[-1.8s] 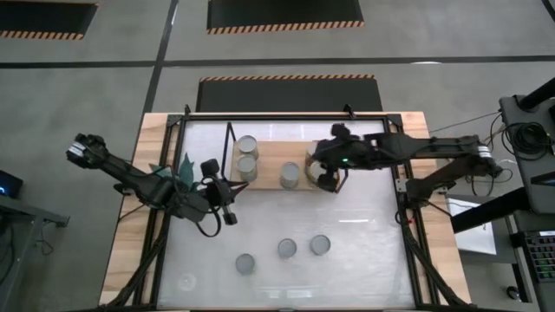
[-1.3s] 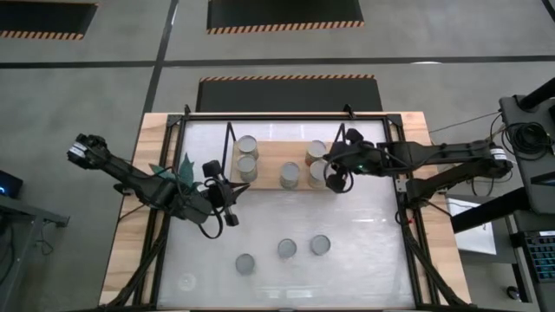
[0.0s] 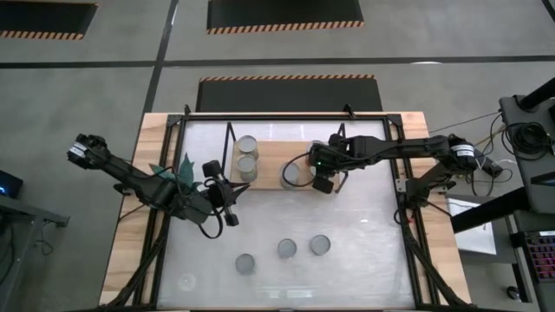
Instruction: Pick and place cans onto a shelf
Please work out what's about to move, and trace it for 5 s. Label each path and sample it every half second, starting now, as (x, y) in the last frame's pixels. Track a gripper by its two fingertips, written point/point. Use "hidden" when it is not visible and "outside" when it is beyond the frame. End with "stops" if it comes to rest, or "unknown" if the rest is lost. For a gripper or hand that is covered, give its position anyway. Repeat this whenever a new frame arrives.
robot's left gripper: (249, 184)/(249, 184) (250, 184)/(250, 184) (250, 184)/(250, 184) (250, 184)/(250, 184) (250, 184)/(250, 184) (252, 185)/(252, 185) (252, 186)/(252, 186) (254, 227)/(254, 227) (244, 270)/(244, 271) (243, 259)/(246, 275) (245, 252)/(248, 273)
robot's right gripper: (320, 165)/(320, 164) (311, 162)/(311, 162) (288, 171)/(288, 170) (290, 170)/(290, 170) (286, 169)/(286, 168) (289, 200)/(289, 199) (294, 216)/(294, 216) (301, 230)/(301, 230) (303, 230)/(303, 230) stops

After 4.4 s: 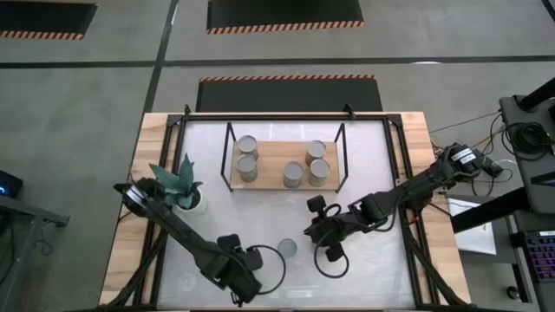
robot's left gripper: (241, 262)/(244, 275) (245, 252)/(248, 273) (245, 253)/(248, 273) (245, 254)/(247, 271) (260, 223)/(260, 242) (270, 170)/(271, 188) (272, 132)/(274, 148) (273, 132)/(275, 147) (274, 138)/(276, 153) stops
robot's right gripper: (304, 232)/(304, 232) (305, 234)/(305, 234) (306, 234)/(306, 233) (307, 233)/(307, 233) (316, 219)/(316, 219) (327, 213)/(327, 213) stops

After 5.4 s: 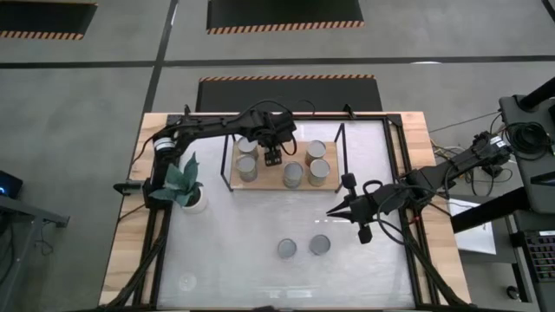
robot's left gripper: (272, 137)/(275, 152) (271, 136)/(274, 152) (269, 136)/(272, 153) (273, 151)/(274, 170) (280, 201)/(279, 223) (288, 233)/(287, 255) (289, 238)/(288, 260) (290, 237)/(289, 258) (290, 242)/(288, 259) (279, 222)/(270, 237) (279, 190)/(271, 205)

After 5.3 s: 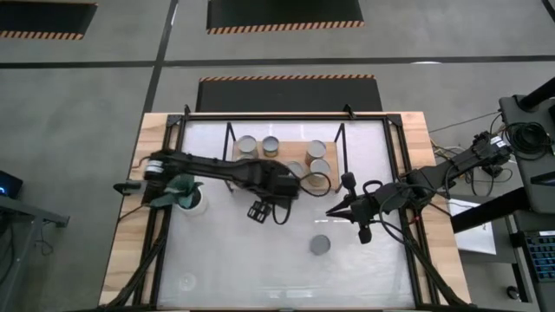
robot's left gripper: (277, 189)/(269, 204) (269, 175)/(263, 190) (273, 169)/(267, 184) (274, 168)/(268, 184) (276, 168)/(269, 184) (276, 165)/(269, 184) (272, 170)/(268, 184) (271, 171)/(270, 172) (270, 171)/(270, 171) (270, 158)/(270, 158) (275, 159)/(275, 159)

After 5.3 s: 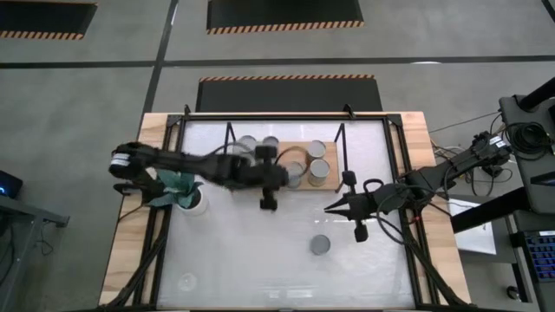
short silver can: (320, 245) (320, 245) (320, 245) (320, 245) (320, 245) (316, 242) (306, 233) (279, 203) (269, 200) (267, 193) (267, 185)
robot's left gripper: (284, 176)/(284, 176) (277, 203)/(277, 203) (262, 185)/(262, 185) (263, 185)/(263, 185) (263, 185)/(263, 185) (263, 185)/(263, 185) (259, 180)/(259, 180) (249, 175)/(249, 175) (244, 172)/(244, 172) stops
robot's right gripper: (325, 210)/(325, 210) (323, 228)/(323, 228) (336, 246)/(336, 246) (335, 251)/(336, 248) (325, 256)/(327, 238) (320, 254)/(321, 236) (310, 246)/(311, 229) (281, 212)/(283, 194) (269, 204)/(271, 186) (261, 200)/(260, 183) (265, 189)/(265, 174)

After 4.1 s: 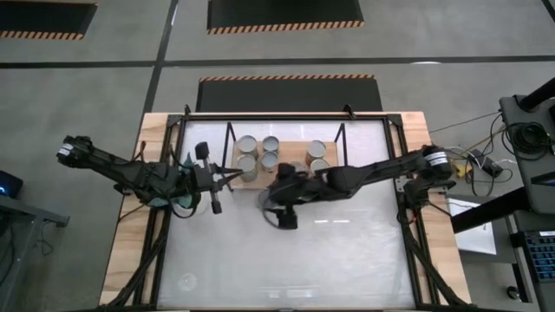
short silver can: (267, 199) (267, 192) (266, 184) (267, 177) stops
robot's right gripper: (267, 206)/(268, 188) (261, 196)/(261, 180) (265, 189)/(265, 173) (266, 185)/(267, 168) (266, 184)/(267, 166) (262, 179)/(262, 166) (262, 173)/(262, 173) (267, 176)/(267, 175) (269, 176)/(269, 175) (268, 173)/(268, 173) (283, 183)/(283, 182)

